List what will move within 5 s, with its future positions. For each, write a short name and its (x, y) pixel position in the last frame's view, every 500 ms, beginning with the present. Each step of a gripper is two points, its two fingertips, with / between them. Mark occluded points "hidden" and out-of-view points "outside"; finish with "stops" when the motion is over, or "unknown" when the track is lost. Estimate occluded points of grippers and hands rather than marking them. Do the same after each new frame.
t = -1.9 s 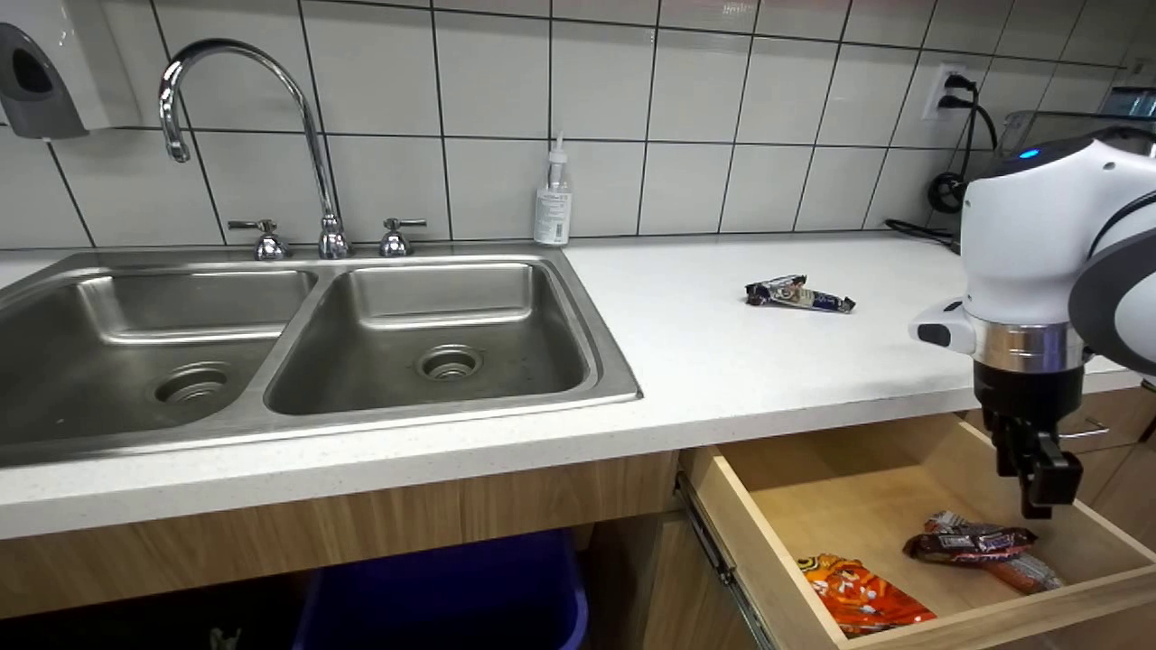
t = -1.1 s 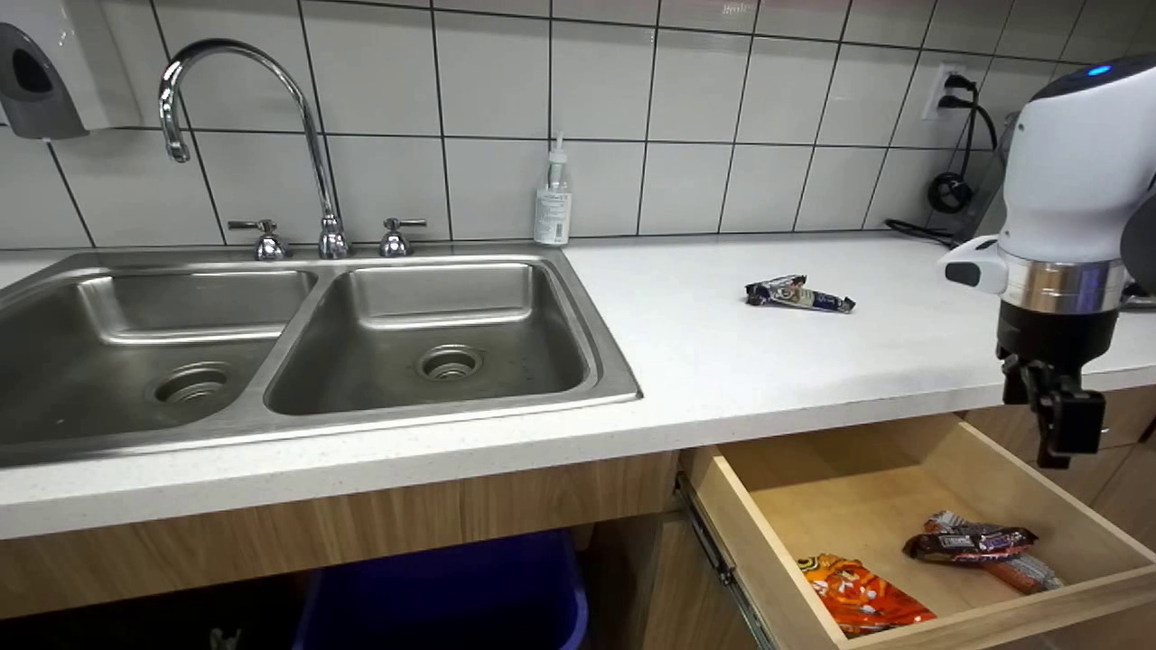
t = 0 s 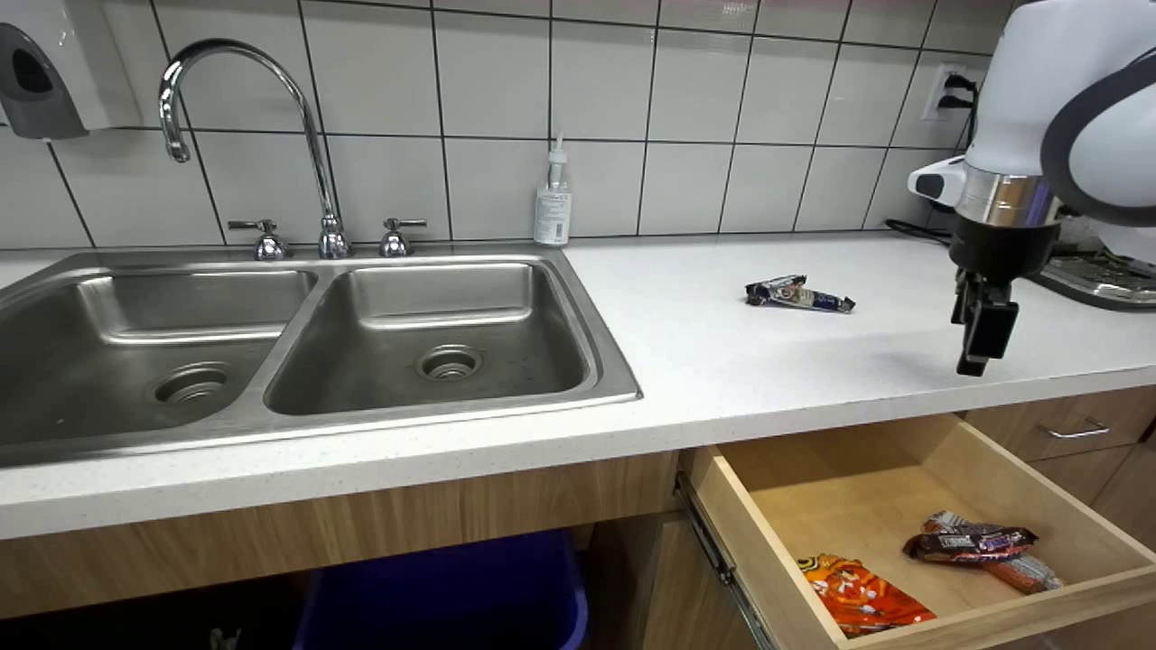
gripper: (958, 324)/(970, 372) (908, 295)/(912, 338) (867, 277)/(868, 315) (847, 271)/(849, 304) (830, 275)/(832, 304) (819, 278)/(823, 304) (810, 282)/(815, 306) (807, 283)/(812, 306) (806, 286)/(811, 308) (804, 294)/(808, 310) (804, 300)/(806, 306)

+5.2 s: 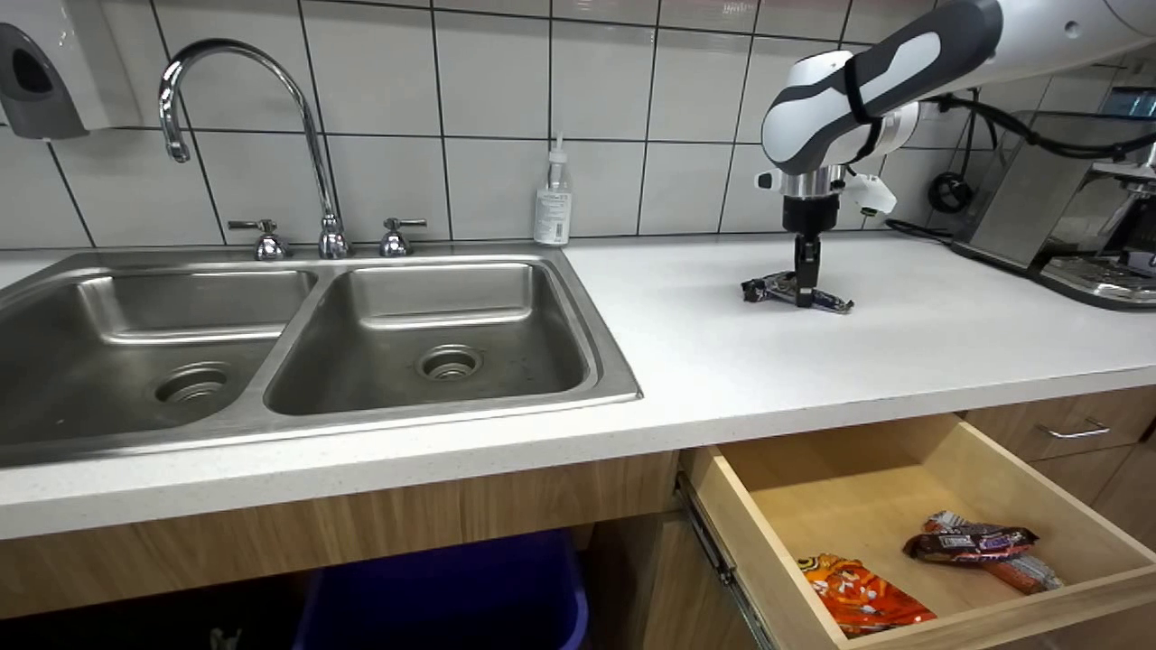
blue and silver snack bar: (809, 298) (801, 290) (796, 285) (804, 297) (823, 309) (841, 318) (860, 329) (876, 346) (896, 364) (934, 387) (974, 410)
gripper: (804, 299)/(805, 306) (798, 288)/(800, 295) (791, 289)/(793, 296) (797, 300)/(799, 308) (815, 312)/(820, 321) (836, 320)/(843, 331) (854, 330)/(863, 342) (867, 348)/(876, 362) (882, 364)/(892, 379) (928, 381)/(942, 398) (963, 410)/(978, 428)

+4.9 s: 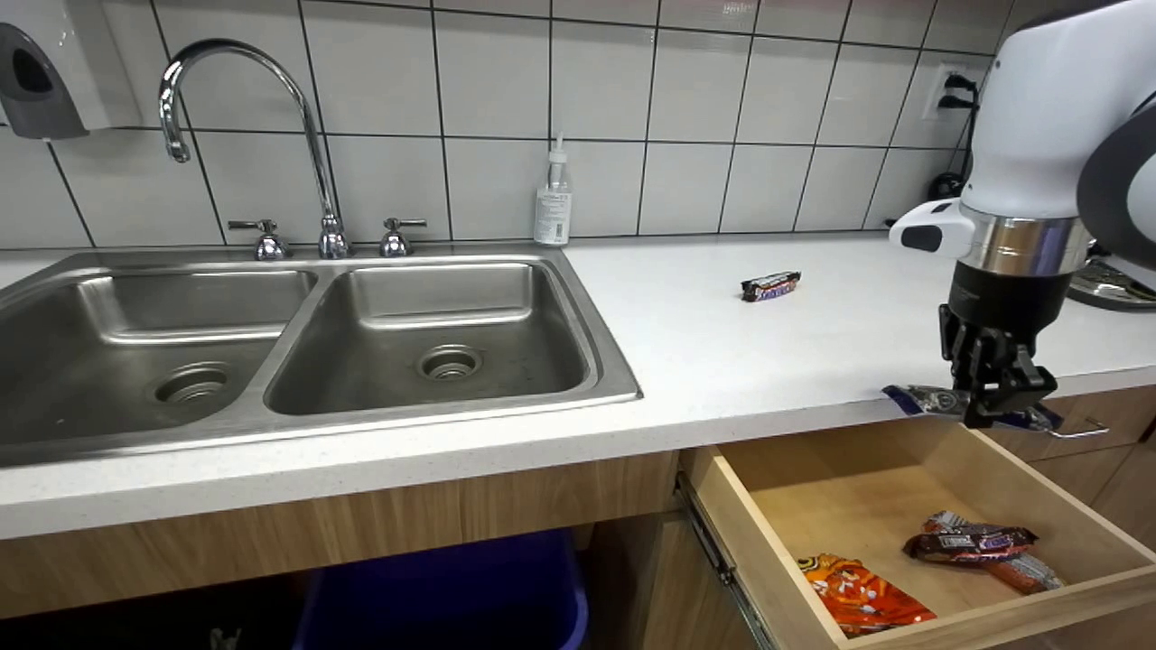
blue and silver snack bar: (972, 408) (991, 426) (1002, 444) (996, 459) (968, 470) (885, 485) stops
gripper: (960, 406)/(975, 424) (979, 424)/(995, 443) (988, 441)/(1007, 459) (983, 455)/(1001, 473) (979, 463)/(998, 480) (968, 444)/(1018, 491) (960, 418)/(1023, 476) (964, 394)/(1022, 451) (955, 369)/(1007, 423) (940, 342)/(986, 393) (920, 318)/(957, 367)

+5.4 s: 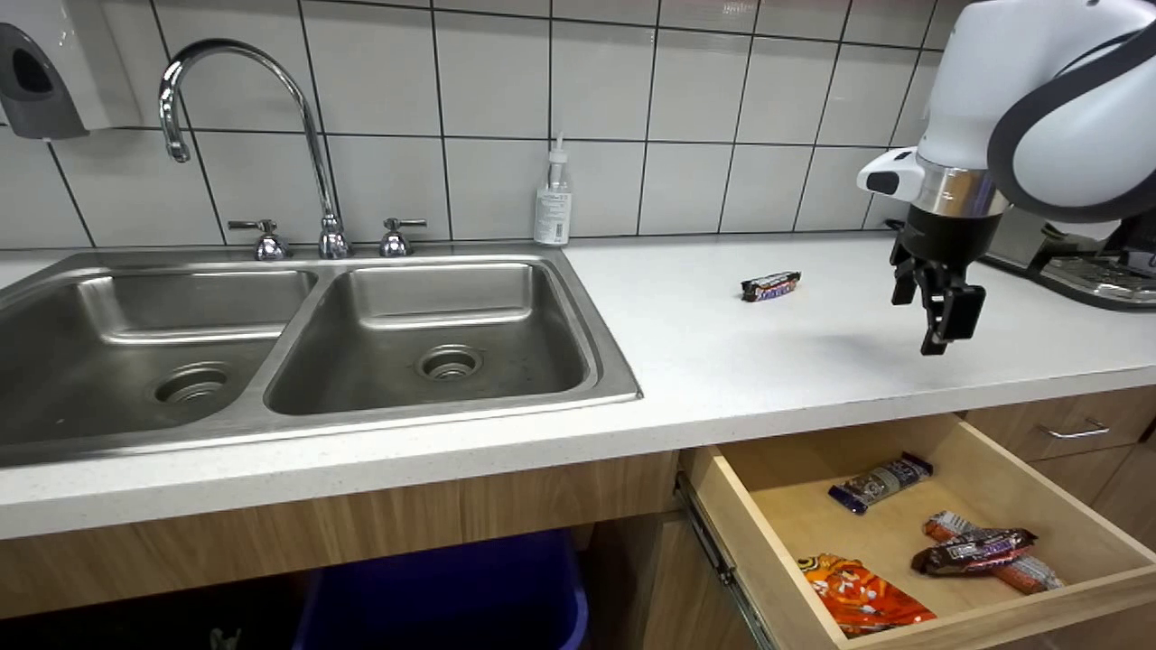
gripper: (899, 305)/(932, 351) (875, 293)/(901, 336) (873, 293)/(899, 337) (857, 288)/(877, 331) (832, 278)/(846, 318) (807, 268)/(818, 307) (786, 263)/(795, 300) (785, 258)/(799, 292) (789, 258)/(807, 290) (780, 261)/(800, 291) (768, 264)/(787, 292)

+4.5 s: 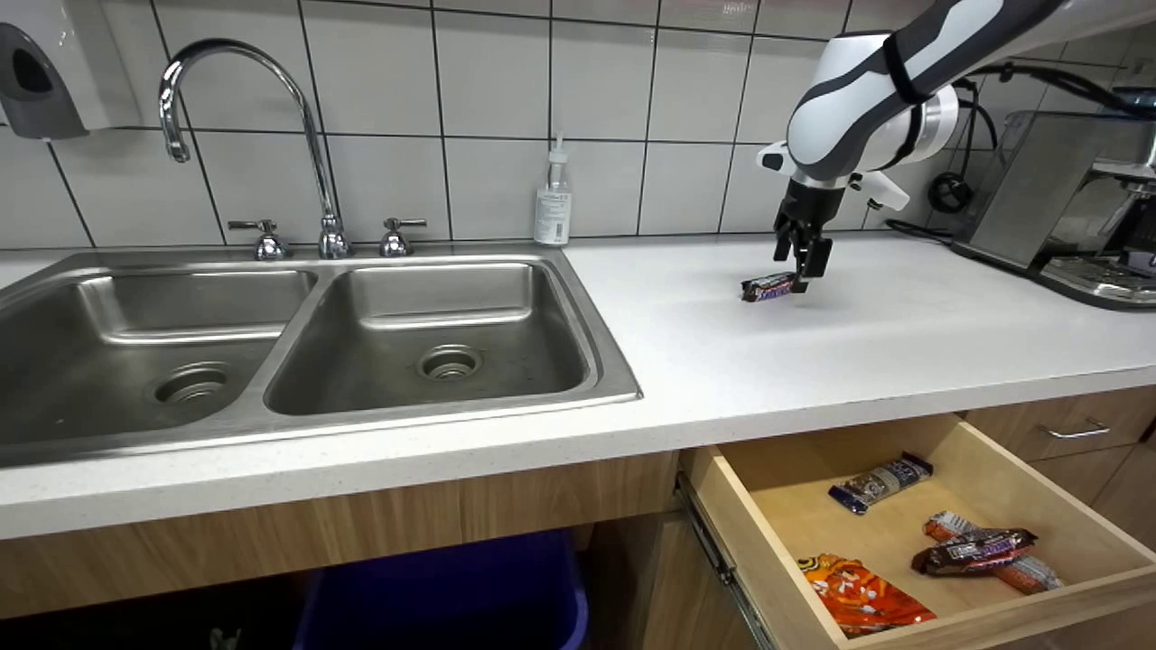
brown Snickers bar: (771, 285) (771, 285) (771, 285) (771, 285) (770, 285) (769, 282) (768, 279) (759, 271) (749, 265) stops
gripper: (779, 262)/(799, 291) (767, 264)/(787, 292) (760, 267)/(779, 293) (760, 271)/(779, 297) (760, 275)/(777, 298) (764, 285)/(770, 293) (764, 283)/(768, 288) (757, 275)/(760, 280) (745, 269)/(748, 274) stops

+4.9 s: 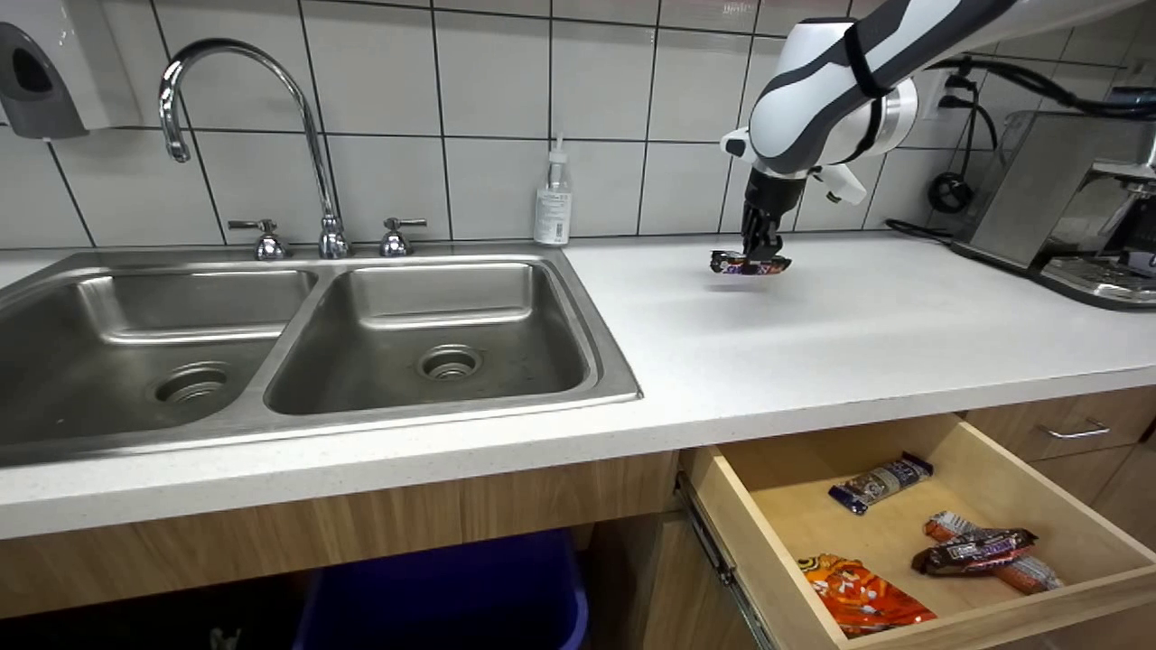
brown Snickers bar: (750, 264) (760, 269) (767, 276) (777, 283) (801, 292) (833, 306) (862, 322) (892, 345) (929, 371) (966, 393) (984, 412)
gripper: (746, 267)/(748, 273) (754, 272)/(756, 277) (762, 280)/(763, 286) (770, 287)/(770, 293) (795, 296)/(794, 303) (826, 309)/(826, 317) (851, 325)/(852, 333) (881, 347)/(882, 357) (916, 373)/(919, 384) (952, 395)/(956, 407) (971, 413)/(976, 425)

